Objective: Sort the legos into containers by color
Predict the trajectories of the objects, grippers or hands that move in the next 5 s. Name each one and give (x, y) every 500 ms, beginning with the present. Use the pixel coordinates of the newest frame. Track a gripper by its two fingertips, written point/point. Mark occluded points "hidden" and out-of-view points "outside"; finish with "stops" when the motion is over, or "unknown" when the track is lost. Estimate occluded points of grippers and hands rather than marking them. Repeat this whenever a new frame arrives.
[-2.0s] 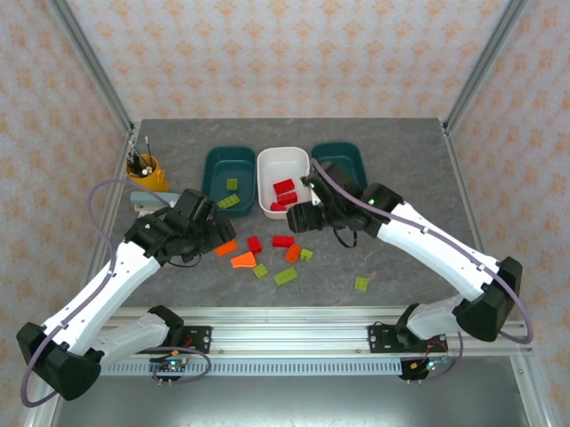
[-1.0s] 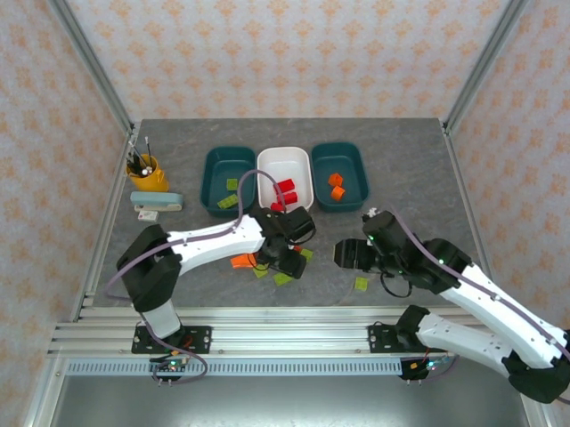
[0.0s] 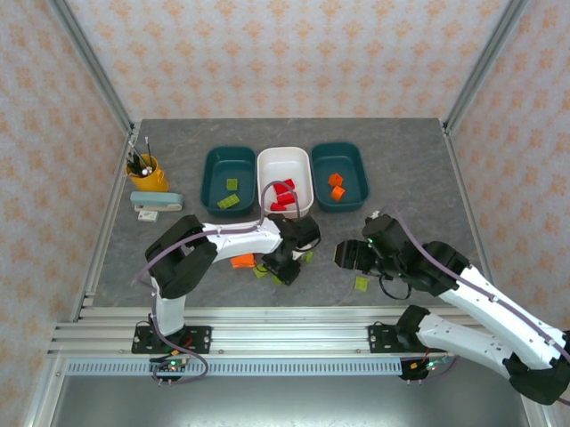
long green lego brick: (283, 276) (272, 255) (237, 198) (244, 184) (247, 187) (247, 186) (247, 186) (247, 186) (247, 186) (247, 186) hidden
orange sloped lego: (243, 260) (243, 260) (243, 260) (243, 260) (243, 260) (243, 260) (243, 260) (243, 260) (245, 256) (296, 207) (337, 180)
robot's left gripper: (278, 273)/(287, 280) (274, 251)/(282, 255) (234, 189)/(243, 188) (238, 186)/(249, 183) (230, 181)/(249, 177) (187, 221)/(210, 209) (170, 269)/(191, 254) (169, 273)/(191, 258) (173, 273)/(194, 257) (208, 243)/(228, 231) (264, 208)/(286, 202)
robot's right gripper: (340, 254)/(362, 258) (332, 245)/(355, 248) (283, 203)/(305, 206) (274, 196)/(296, 199) (273, 198)/(295, 200) (239, 254)/(269, 243) (225, 266)/(256, 257) (227, 264)/(254, 256) (235, 261)/(253, 256) (283, 187)/(304, 191) (339, 163)/(351, 177)

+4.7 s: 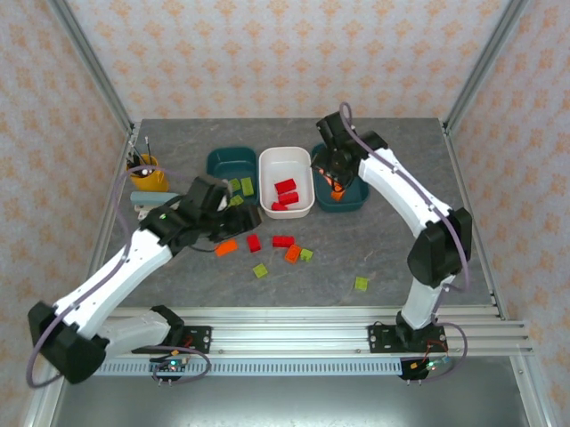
orange sloped lego: (329, 176) (343, 183) (349, 190) (350, 191) (351, 189) (351, 189) (351, 189) hidden hidden hidden hidden
small green lego brick: (260, 270) (260, 270) (260, 270) (260, 270) (260, 270) (260, 270) (258, 265) (238, 226) (226, 195) (224, 194) (222, 197)
robot's left gripper: (236, 228)/(257, 219) (270, 199)/(292, 194) (274, 196)/(297, 192) (284, 199)/(307, 196) (266, 241)/(291, 240) (248, 269)/(273, 259) (253, 273)/(266, 267) (252, 252)/(261, 248) (222, 187)/(230, 184) (218, 196)/(228, 195) (210, 184)/(229, 181)
robot's right gripper: (320, 167)/(338, 177) (346, 167)/(355, 182) (347, 176)/(357, 191) (340, 154)/(354, 175) (345, 205)/(369, 219) (326, 249)/(349, 251) (323, 248)/(346, 250) (319, 240)/(341, 242) (289, 196)/(311, 200) (284, 193)/(306, 200) (287, 198)/(310, 203)

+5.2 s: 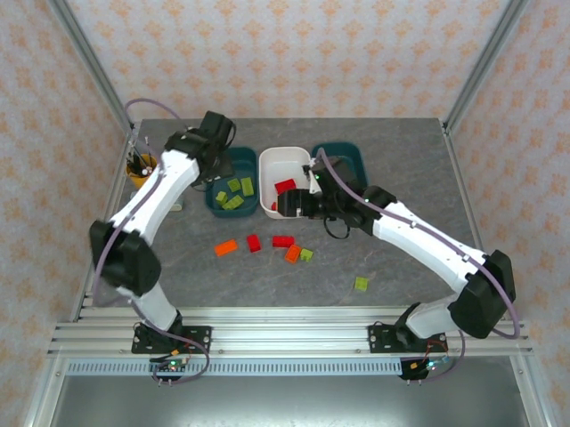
short red lego brick: (253, 243) (253, 243) (253, 244) (263, 221) (276, 192) hidden hidden hidden hidden hidden (273, 197)
robot's left gripper: (202, 177)/(222, 171) (186, 241)/(206, 231) (190, 268)/(206, 256) (193, 267)/(209, 255) (210, 241)/(226, 228) (218, 220)/(234, 207) (218, 209)/(235, 196) (202, 218)/(222, 205) (207, 234)/(227, 222) (264, 244)/(285, 236) (300, 261)/(317, 248)
robot's right gripper: (281, 205)/(304, 205) (246, 240)/(266, 234) (245, 246)/(263, 240) (252, 240)/(260, 238) (279, 181)/(287, 181) (271, 189)/(278, 189) (264, 189)/(281, 189) (266, 175)/(285, 173) (283, 223)/(302, 217) (321, 241)/(342, 238) (344, 244)/(368, 243)

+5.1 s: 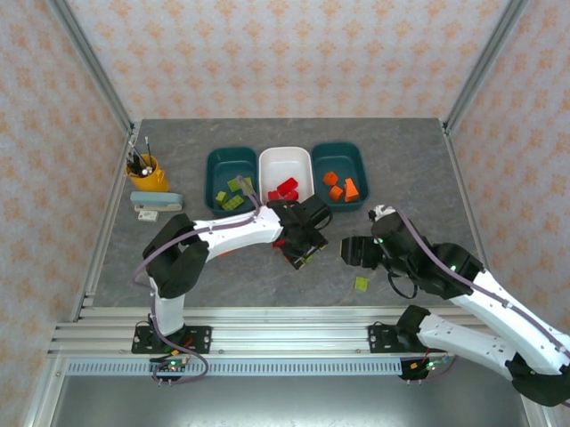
small green lego brick: (307, 256) (308, 253) (308, 251) (308, 249) hidden hidden hidden hidden (218, 186) stops
robot's left gripper: (304, 262)/(319, 249) (308, 260)/(317, 250) (307, 260)/(313, 253) (309, 240)/(315, 236) (239, 181)/(245, 178) (221, 179)/(228, 178) (216, 184)/(227, 182) (201, 176)/(220, 171) (163, 240)/(184, 225) (152, 259)/(173, 242) (150, 261)/(171, 244)
robot's right gripper: (346, 245)/(370, 244) (348, 247)/(372, 247) (347, 248)/(371, 248) (344, 244)/(369, 244) (298, 224)/(320, 223) (262, 193)/(283, 192) (262, 188)/(284, 189) (247, 213)/(270, 207) (232, 254)/(253, 237) (226, 255)/(244, 237) (219, 247)/(234, 235)

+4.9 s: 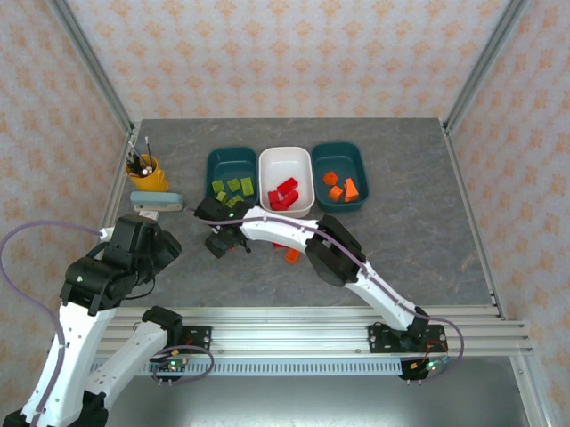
long orange lego brick: (226, 247) hidden (247, 254) (248, 254) (249, 254) hidden (336, 167) (342, 167) stops
robot's left gripper: (150, 261)/(171, 244) (157, 264)/(177, 248) (166, 269)/(185, 253) (172, 280)/(189, 262) (184, 287)/(199, 269) (207, 258)/(221, 240) (245, 217)/(262, 203) (253, 207)/(270, 194) (263, 217)/(283, 208) (263, 232)/(287, 228) (267, 237)/(297, 240)
robot's right gripper: (218, 248)/(234, 233) (228, 248)/(237, 241) (243, 255)/(254, 248) (244, 254)/(252, 249) (244, 243)/(251, 239) (292, 185)/(301, 184) (332, 161)/(340, 162) (331, 163)/(349, 165) (330, 150)/(351, 154) (324, 219)/(350, 229) (323, 224)/(349, 236)

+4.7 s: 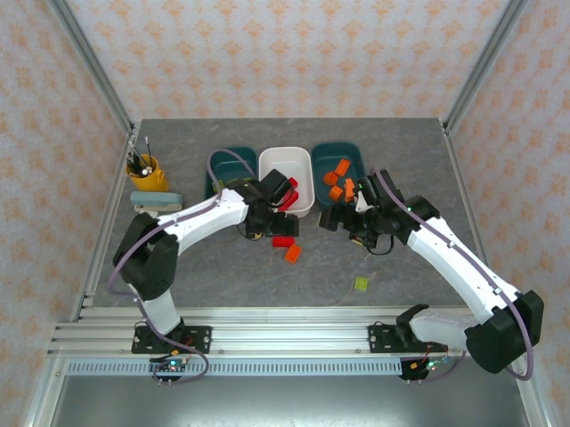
long red lego brick: (283, 241) (283, 242) (284, 241) (284, 235) (284, 210) (284, 166) (285, 177) stops
short orange lego brick: (293, 254) (292, 254) (292, 254) (291, 255) (291, 255) (291, 255) (291, 255) (291, 255) (291, 255) (291, 255) (297, 243)
robot's left gripper: (263, 235)/(291, 234) (271, 240)/(299, 245) (273, 240)/(295, 244) (275, 238)/(294, 241) (278, 198)/(298, 197) (277, 167)/(295, 164) (271, 175)/(293, 170) (264, 168)/(289, 160) (227, 218)/(254, 210) (202, 252)/(227, 242) (208, 254)/(232, 244)
robot's right gripper: (323, 225)/(349, 236) (323, 225)/(349, 237) (323, 226)/(349, 238) (324, 226)/(349, 238) (325, 211)/(348, 222) (316, 187)/(338, 199) (315, 183)/(337, 195) (324, 179)/(348, 191) (292, 220)/(314, 224) (283, 249)/(301, 250) (289, 253)/(297, 254)

